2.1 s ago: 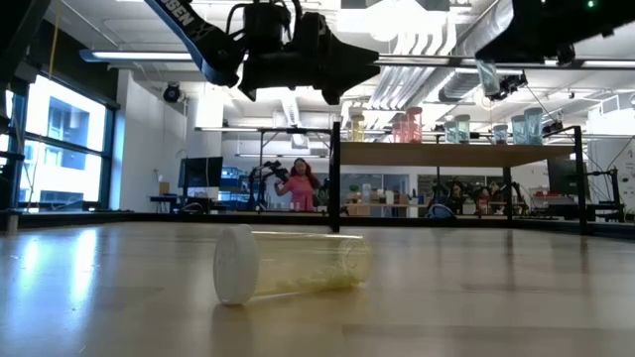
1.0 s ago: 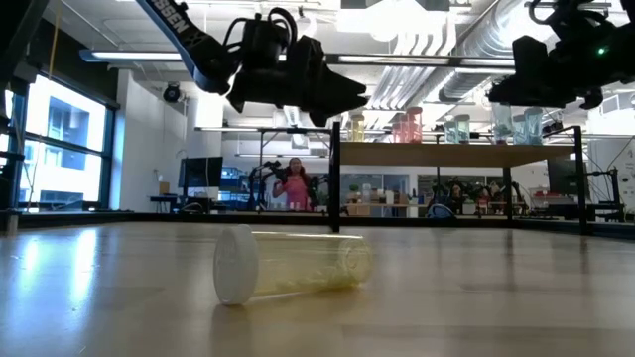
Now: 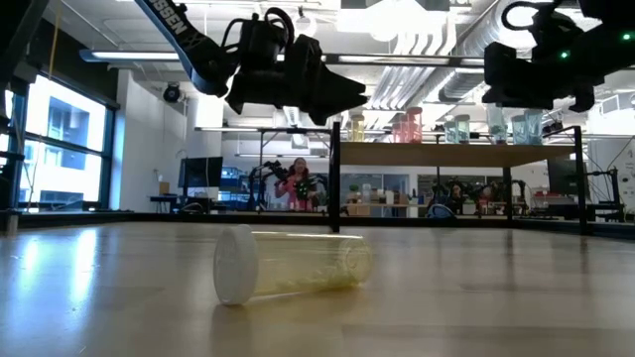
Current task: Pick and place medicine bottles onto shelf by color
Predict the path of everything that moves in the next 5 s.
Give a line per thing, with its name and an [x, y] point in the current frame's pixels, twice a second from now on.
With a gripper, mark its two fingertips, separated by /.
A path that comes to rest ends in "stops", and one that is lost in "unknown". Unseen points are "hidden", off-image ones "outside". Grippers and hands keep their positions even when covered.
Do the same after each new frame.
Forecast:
blue medicine bottle: [495, 118] [463, 95] [457, 97] [464, 85] [468, 81] [462, 95] [468, 80] [477, 91] [479, 107] [480, 118] [477, 124]
robot's right gripper: [483, 99]/[493, 102] [453, 88]/[461, 90] [446, 77]/[452, 80] [460, 88]/[468, 89] [457, 76]/[463, 80] [453, 93]/[460, 97] [466, 50]/[472, 54] [473, 71]/[476, 78] [472, 89]/[478, 94] [469, 103]/[476, 107] [467, 111]/[474, 114]

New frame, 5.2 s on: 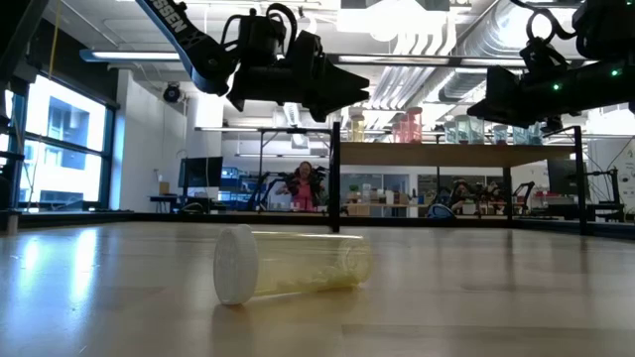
robot's left gripper: [368, 94]/[368, 84] [368, 94]/[368, 84] [368, 94]/[368, 84] [368, 94]/[368, 84] [368, 94]/[368, 84] [368, 94]/[368, 84] [367, 95]/[368, 85] [365, 90]/[365, 77] [354, 82]/[352, 72] [314, 62]/[308, 49] [253, 84]/[243, 70]
robot's right gripper: [467, 113]/[474, 116] [467, 114]/[475, 117] [467, 113]/[476, 117] [467, 113]/[476, 117] [465, 114]/[477, 119] [464, 103]/[476, 109] [466, 76]/[477, 83] [460, 50]/[468, 58] [453, 38]/[456, 49] [445, 3]/[440, 19] outside/[412, 17]

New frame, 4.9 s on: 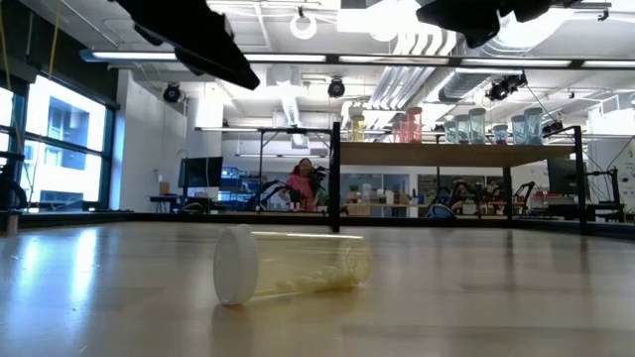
yellow medicine bottle: [292, 264] [292, 264] [292, 264] [292, 264] [287, 263] [270, 258] [267, 258] [252, 258] [244, 258] [247, 252] [258, 173]
robot's left gripper: [259, 88]/[249, 76] [198, 115]/[186, 100] [180, 117]/[165, 96] [189, 117]/[176, 97] [216, 136]/[208, 122] [245, 150]/[241, 149] [241, 164]/[235, 163] [240, 165]/[236, 162] [239, 166]/[235, 162] [238, 167]/[232, 162] [252, 156]/[244, 152]
robot's right gripper: outside/[417, 17] outside/[355, 0] [361, 12]/[301, 49] [321, 208]/[282, 207] [344, 273]/[309, 265] [329, 268]/[311, 266] [320, 261]/[292, 254] [323, 246]/[284, 237] [308, 254]/[267, 242] [311, 277]/[282, 267] [306, 205]/[287, 202]

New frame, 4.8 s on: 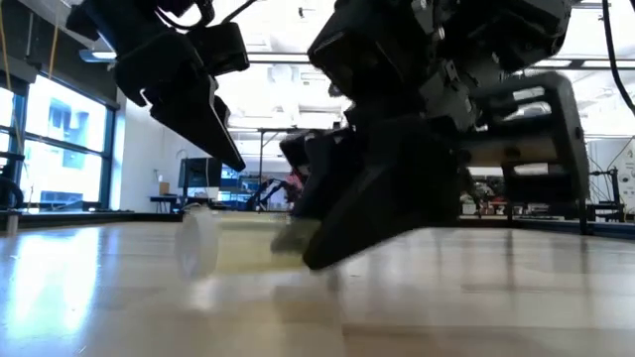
yellow medicine bottle: [249, 243] [272, 67] [312, 3] [323, 10] [324, 10] [324, 11] [323, 13] [321, 20] [316, 34] [313, 26] [319, 32]
robot's left gripper: [242, 170]/[235, 166] [269, 107]/[259, 102] [291, 69]/[282, 69] [311, 19]/[312, 18] [315, 12]/[316, 7] [318, 12]/[317, 5] [317, 12]/[317, 6] [315, 21]/[315, 17] [311, 32]/[312, 29] [302, 13]/[304, 10] [312, 22]/[315, 18]
robot's right gripper: [307, 260]/[288, 255] [312, 96]/[301, 98] [323, 13]/[321, 16] [340, 24]/[339, 26] [339, 23]/[337, 25] [339, 22]/[337, 25] [339, 23]/[337, 25] [340, 25]/[337, 29] [360, 7]/[361, 10] [384, 26]/[388, 32] [388, 36]/[392, 40]

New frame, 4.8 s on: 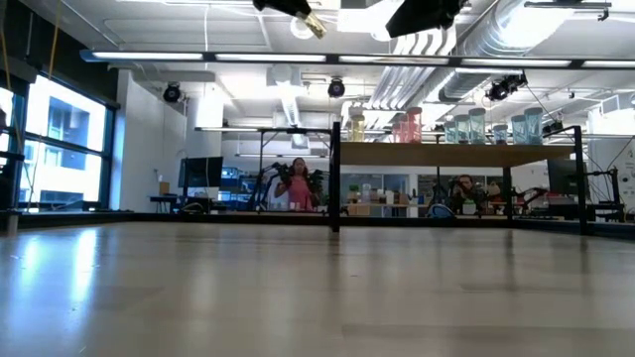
yellow medicine bottle: [311, 21] [332, 49] [347, 87] [355, 110] [355, 116] [357, 120] [357, 119] [357, 90] [374, 54] [384, 40] [388, 35]
robot's left gripper: [306, 16]/[309, 13] [326, 42]/[330, 38] [343, 79]/[345, 76] [353, 98]/[353, 97] [351, 110]/[349, 110] [355, 113]/[353, 113] [355, 112]/[354, 113] [351, 82]/[347, 82] [367, 43]/[362, 42] [380, 26]/[374, 24] [388, 16]/[383, 16]
robot's right gripper: [386, 30]/[389, 36] [394, 45]/[400, 49] [402, 55]/[407, 59] [408, 62]/[414, 64] [409, 63]/[414, 65] [409, 63]/[414, 66] [409, 63]/[415, 66] [408, 59]/[407, 61] [402, 36]/[395, 40] [396, 30]/[391, 36] [398, 27]/[392, 35]

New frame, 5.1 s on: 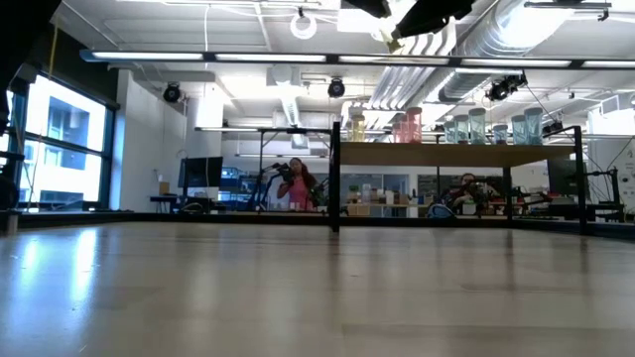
yellow medicine bottle: [389, 34] [394, 30] [399, 26] [398, 27] [399, 25] [416, 16] [437, 6] [434, 57] [422, 67] [406, 79] [389, 81]
robot's left gripper: [386, 16]/[382, 17] [396, 8]/[392, 8] [394, 10]/[391, 11] [390, 11]/[386, 14] [369, 2]/outside [364, 37]/[359, 29] [343, 50]/[339, 41] [300, 70]/[298, 64] [288, 83]/[286, 78] stops
robot's right gripper: [397, 30]/[392, 37] [398, 27]/[391, 35] [396, 29]/[393, 33] [396, 31]/[393, 35] [396, 33]/[394, 37] [409, 20]/[407, 24] [438, 12]/[435, 17] [431, 64]/[430, 68] [414, 73]/[415, 78] [397, 85]/[401, 88] [378, 87]/[384, 91]

